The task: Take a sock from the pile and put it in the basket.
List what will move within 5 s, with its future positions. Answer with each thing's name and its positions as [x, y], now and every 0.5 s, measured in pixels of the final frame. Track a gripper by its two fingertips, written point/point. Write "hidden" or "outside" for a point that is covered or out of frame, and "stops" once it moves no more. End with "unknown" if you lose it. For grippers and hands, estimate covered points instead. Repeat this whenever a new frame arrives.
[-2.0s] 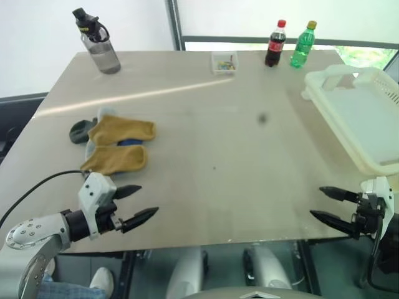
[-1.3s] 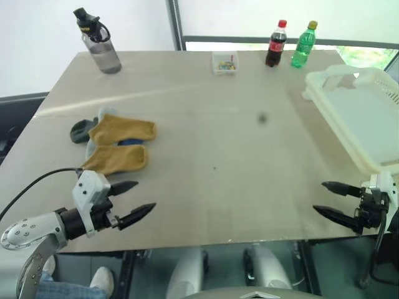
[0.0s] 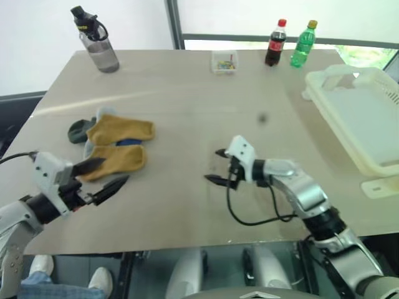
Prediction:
mustard yellow sock: [115, 160] [115, 160] [115, 160] [115, 160] [118, 161] [140, 159] [195, 164] [206, 164] [217, 164] [222, 164] [225, 166]
left gripper: [106, 159]/[129, 175] [101, 165]/[128, 179] [134, 161]/[160, 172] [142, 158]/[166, 165] [147, 158]/[163, 161] [172, 163]/[176, 164] [222, 176]/[226, 178] [213, 166]/[216, 167] [204, 155]/[207, 157] [201, 160]/[204, 161] [202, 167]/[205, 168]
right gripper: [215, 152]/[204, 176] [208, 147]/[199, 173] [219, 140]/[211, 167] [222, 138]/[212, 164] [223, 137]/[212, 163] [224, 136]/[213, 162] [243, 126]/[229, 150] [267, 125]/[250, 146] [291, 124]/[271, 142] [274, 137]/[257, 154] [248, 155]/[236, 169]

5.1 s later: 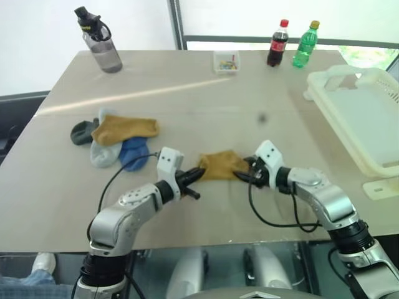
mustard yellow sock: [225, 166] [230, 178] [235, 182] stops
left gripper: [203, 168]/[206, 169] [213, 185]/[216, 188] [214, 183]/[226, 191] [208, 177]/[227, 190] [185, 169]/[204, 182] [146, 158]/[166, 173] [129, 140]/[151, 152] [142, 123]/[166, 130] [149, 123]/[175, 127] stops
right gripper: [243, 159]/[233, 172] [251, 173]/[247, 177] [259, 178]/[252, 188] [268, 173]/[258, 186] [274, 157]/[265, 171] [270, 151]/[261, 166] stops

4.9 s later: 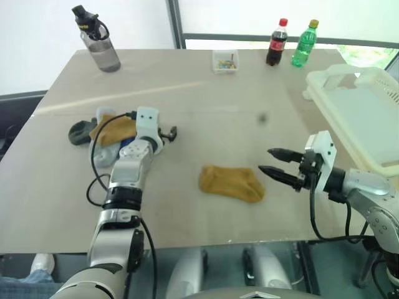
mustard yellow sock: [122, 130] [126, 129] [137, 126] [213, 133] [204, 150] [214, 153] [218, 154] [218, 154] [216, 154] [214, 154] [211, 154]
left gripper: [150, 123]/[176, 126] [156, 125]/[175, 127] [168, 126]/[172, 127] [236, 120]/[239, 122] [183, 149]/[185, 150] [193, 151]/[196, 153] [198, 152]/[200, 153] [195, 151]/[205, 153] [190, 150]/[212, 152] [183, 149]/[208, 152] [179, 147]/[193, 150]
right gripper: [267, 151]/[258, 166] [267, 149]/[258, 165] [267, 148]/[258, 164] [269, 149]/[259, 165] [271, 147]/[261, 163] [254, 148]/[243, 158] [240, 154]/[231, 160] [238, 156]/[232, 160] stops

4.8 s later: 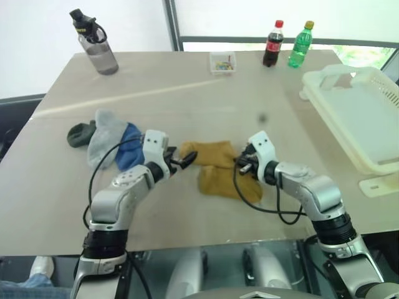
mustard yellow sock: [211, 154] [212, 153] [221, 156] [230, 158] [236, 173] [238, 183] [237, 179] [236, 181] stops
left gripper: [176, 147]/[197, 152] [182, 147]/[188, 148] [195, 148]/[200, 150] [208, 149]/[211, 151] [211, 162]/[214, 164] [211, 179]/[214, 181] [208, 171]/[211, 173] [209, 173]/[212, 175] [209, 175]/[213, 177] [208, 176]/[215, 178] [203, 175]/[217, 179]
right gripper: [238, 156]/[234, 159] [238, 156]/[234, 159] [246, 157]/[243, 160] [255, 157]/[251, 160] [262, 175]/[258, 178] [269, 179]/[265, 183] [269, 179]/[265, 182] [267, 182]/[261, 188] [266, 186]/[257, 194] [263, 185]/[250, 197] [256, 183]/[244, 194]

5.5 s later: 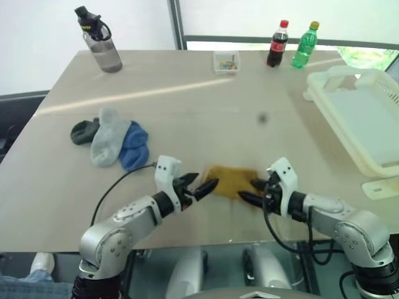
mustard yellow sock: [233, 183] [233, 183] [236, 184] [238, 184] [238, 184] [237, 184] [237, 184] [239, 184] [243, 184] [247, 184] [250, 184]
mustard yellow sock: [236, 184] [236, 184] [239, 183] [240, 183] [239, 183] [238, 183] [238, 183] [240, 183] [244, 183] [247, 183] [250, 183]
left gripper: [199, 174]/[219, 179] [204, 168]/[222, 173] [225, 167]/[234, 169] [234, 170]/[238, 169] [231, 173]/[235, 173] [226, 177]/[230, 178] [226, 183]/[230, 184] [232, 179]/[235, 179] [244, 175]/[247, 175] [252, 174]/[255, 174] [255, 171]/[258, 171]
right gripper: [250, 181]/[238, 192] [250, 181]/[237, 191] [249, 180]/[237, 190] [249, 179]/[236, 190] [249, 179]/[236, 190] [248, 179]/[236, 190] [248, 179]/[236, 190] [248, 179]/[236, 189] [248, 178]/[236, 189] [254, 176]/[243, 190] [265, 168]/[253, 182]

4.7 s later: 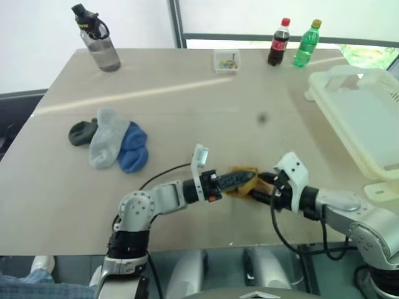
mustard yellow sock: [248, 184] [252, 184] [254, 185] [253, 185] [253, 184] [253, 182] [254, 175] [263, 161] [273, 148] [331, 110] [370, 119]
mustard yellow sock: [248, 183] [252, 183] [254, 184] [253, 184] [253, 183] [253, 181] [254, 174] [263, 160] [273, 146] [331, 109] [370, 118]
left gripper: [252, 174]/[256, 174] [256, 169]/[259, 169] [257, 169]/[261, 169] [260, 169]/[263, 169] [255, 168]/[260, 170] [238, 164]/[246, 176] [216, 157]/[226, 181] [211, 147]/[221, 173] [206, 137]/[216, 165] [208, 123]/[218, 153] [208, 116]/[220, 145]
right gripper: [258, 175]/[246, 191] [270, 163]/[257, 176] [275, 155]/[261, 165] [262, 164]/[251, 175] [261, 172]/[250, 181] [260, 176]/[252, 182] [261, 171]/[254, 175] [268, 159]/[262, 162] [276, 146]/[271, 149] [335, 109]/[332, 112] [375, 117]/[371, 121]

